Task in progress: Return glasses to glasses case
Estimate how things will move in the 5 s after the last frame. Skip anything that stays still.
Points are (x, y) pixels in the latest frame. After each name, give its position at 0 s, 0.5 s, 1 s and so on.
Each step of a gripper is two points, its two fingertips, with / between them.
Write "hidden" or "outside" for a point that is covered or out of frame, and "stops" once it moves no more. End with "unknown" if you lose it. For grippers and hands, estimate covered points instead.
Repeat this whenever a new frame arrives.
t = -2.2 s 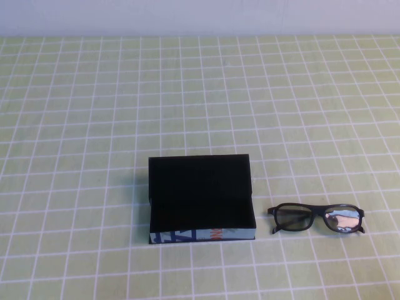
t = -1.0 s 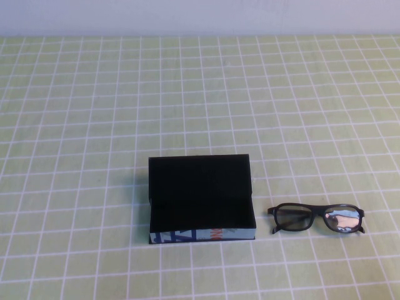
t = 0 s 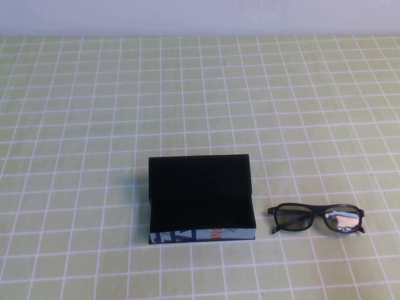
black-framed glasses: (316, 218) (316, 218) (316, 218) (316, 218) (316, 218) (317, 218) (317, 217) (318, 217) (312, 201) (304, 182) (296, 162)
robot's right gripper: outside outside outside outside (356, 155)/(356, 155) (327, 202)/(328, 179) (317, 218)/(318, 193) (318, 219)/(319, 196) (314, 219)/(316, 207) (318, 218)/(318, 216) (292, 163)/(292, 162)

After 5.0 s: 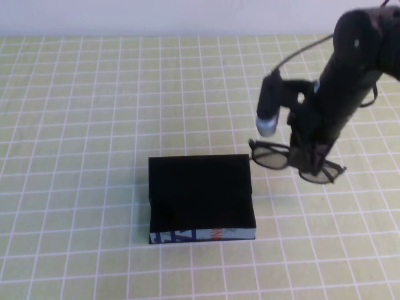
black-framed glasses: (296, 162) (208, 172) (204, 206) (203, 207) (201, 213) stops
robot's left gripper: outside outside outside outside outside outside outside outside outside (36, 144)/(36, 144) (87, 243)/(87, 243)
robot's right gripper: (292, 163)/(292, 162) (208, 174)/(208, 172) (203, 206)/(203, 205) (204, 207)/(204, 204) (203, 201)/(203, 197) (183, 114)/(183, 114) (179, 56)/(179, 56) (252, 25)/(252, 24) (301, 106)/(301, 106) (294, 104)/(294, 104) (276, 95)/(276, 95)

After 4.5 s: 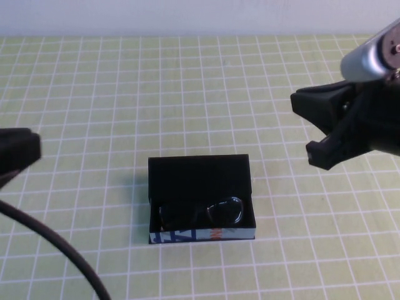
robot's left gripper: (36, 144)/(36, 144) (87, 243)/(87, 243) (117, 272)/(117, 272) (149, 264)/(149, 264) (178, 247)/(178, 247) (179, 240)/(179, 240) (180, 240)/(180, 240) (180, 240)/(180, 240) (180, 240)/(180, 240) (177, 238)/(177, 238) (196, 249)/(196, 249)
robot's right gripper: (294, 104)/(294, 104) (276, 95)/(276, 95) (250, 128)/(250, 128) (245, 115)/(245, 115) (248, 135)/(248, 135) (237, 150)/(237, 150) (228, 148)/(228, 148) (223, 138)/(223, 138) (222, 166)/(222, 166) (203, 160)/(203, 160) (192, 188)/(192, 188)

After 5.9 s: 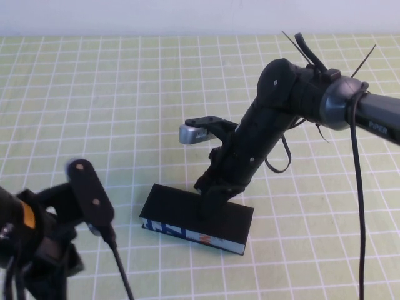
robot's left gripper: (76, 267)/(76, 267) outside outside outside outside outside outside outside outside outside outside
robot's right gripper: (204, 212)/(204, 212) (285, 94)/(285, 94) (391, 41)/(391, 41) outside outside outside outside outside stops

